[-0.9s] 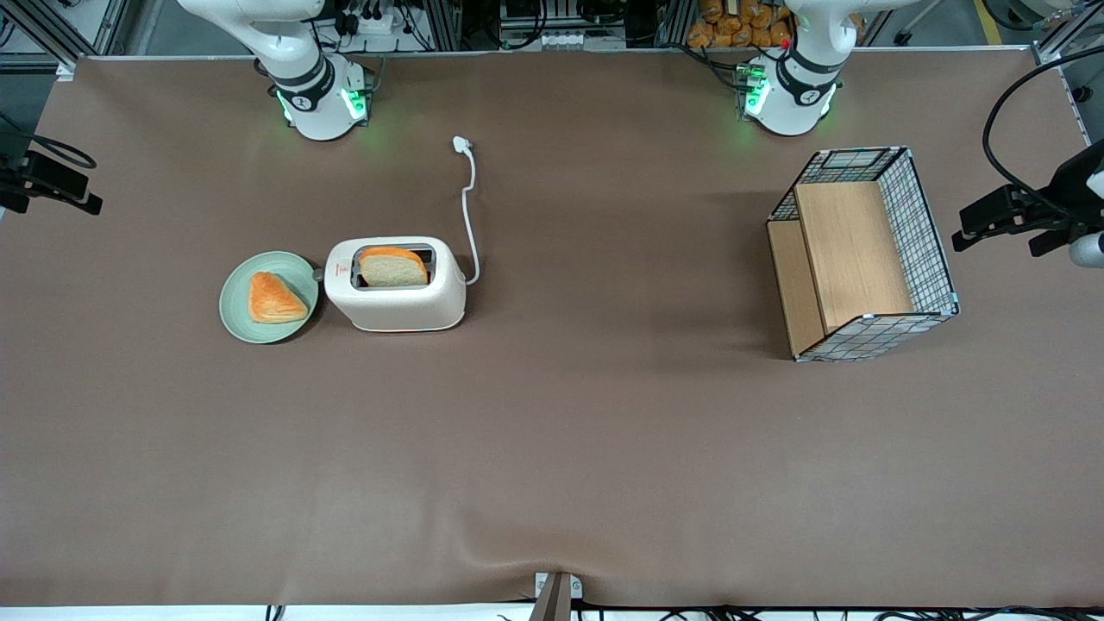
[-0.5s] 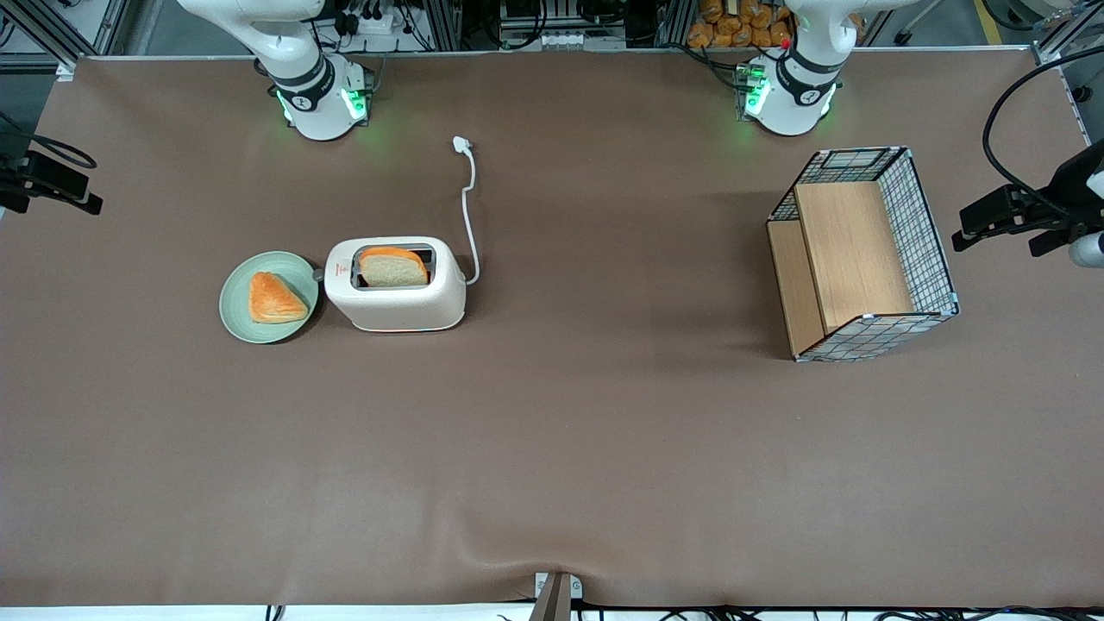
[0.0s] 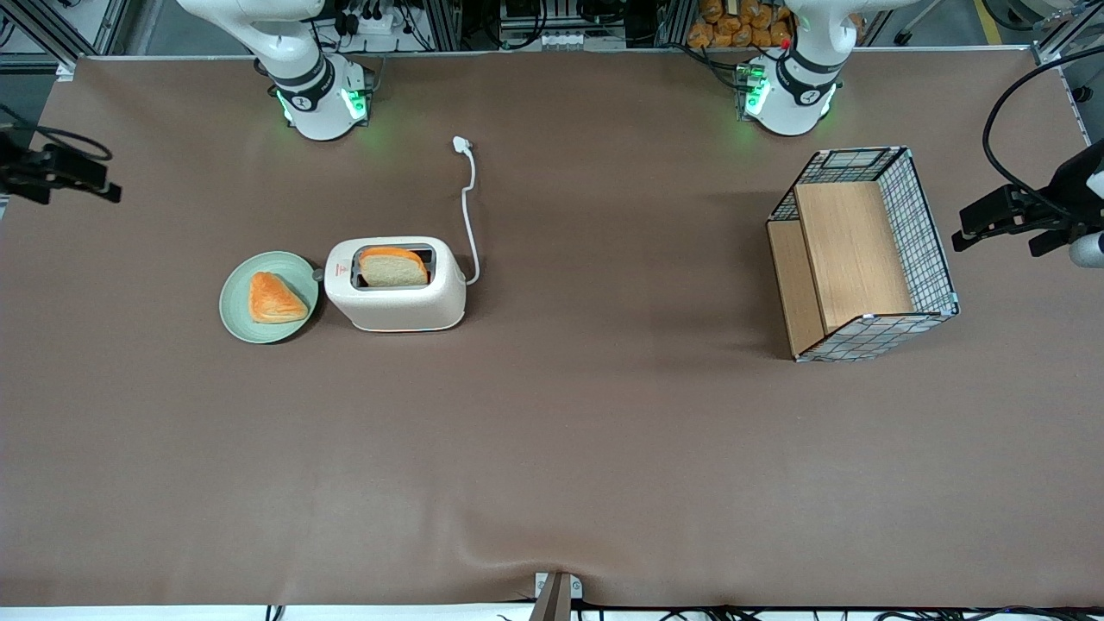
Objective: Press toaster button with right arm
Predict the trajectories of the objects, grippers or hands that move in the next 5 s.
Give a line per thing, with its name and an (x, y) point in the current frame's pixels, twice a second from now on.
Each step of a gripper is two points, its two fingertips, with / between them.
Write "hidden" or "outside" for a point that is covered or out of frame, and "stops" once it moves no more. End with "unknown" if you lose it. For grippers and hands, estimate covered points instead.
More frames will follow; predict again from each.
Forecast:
gripper: (54, 199)/(119, 196) (129, 204)/(182, 197) (190, 224)/(232, 219) (263, 233)/(273, 232) (300, 248)/(301, 248) (311, 262)/(311, 262) (317, 273)/(317, 273) (324, 280)/(324, 280) (327, 284)/(327, 284) (326, 287)/(326, 287) (290, 298)/(292, 297)

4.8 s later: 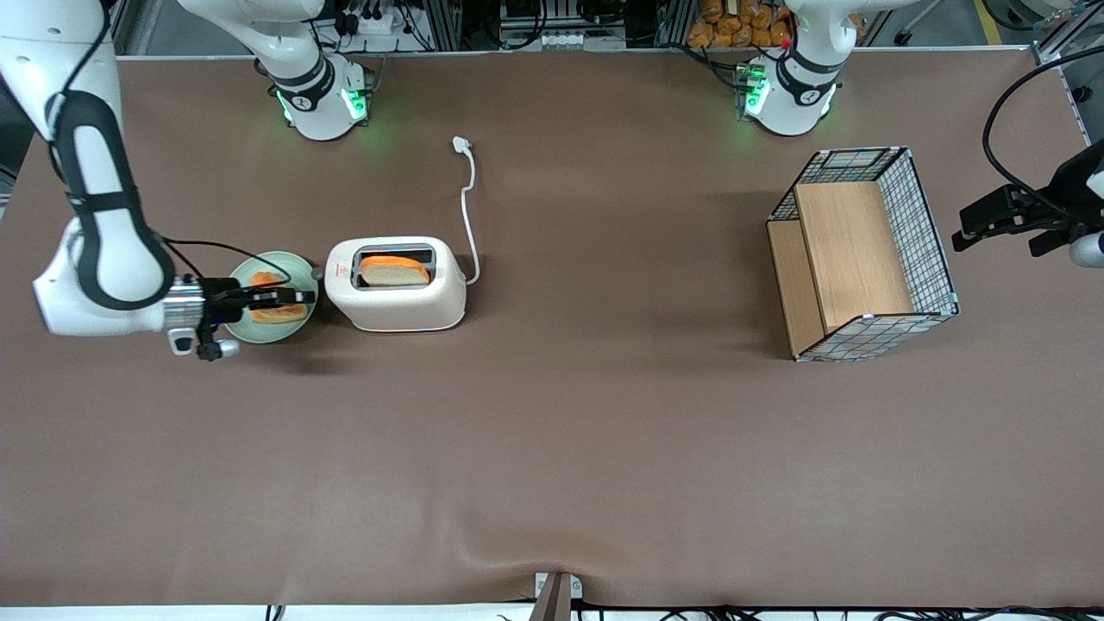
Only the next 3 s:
gripper: (315, 296)/(315, 296) (240, 305)/(255, 300) (148, 302)/(193, 285) (111, 274)/(169, 263) (88, 237)/(150, 231) (71, 211)/(134, 212) (72, 202)/(136, 207)

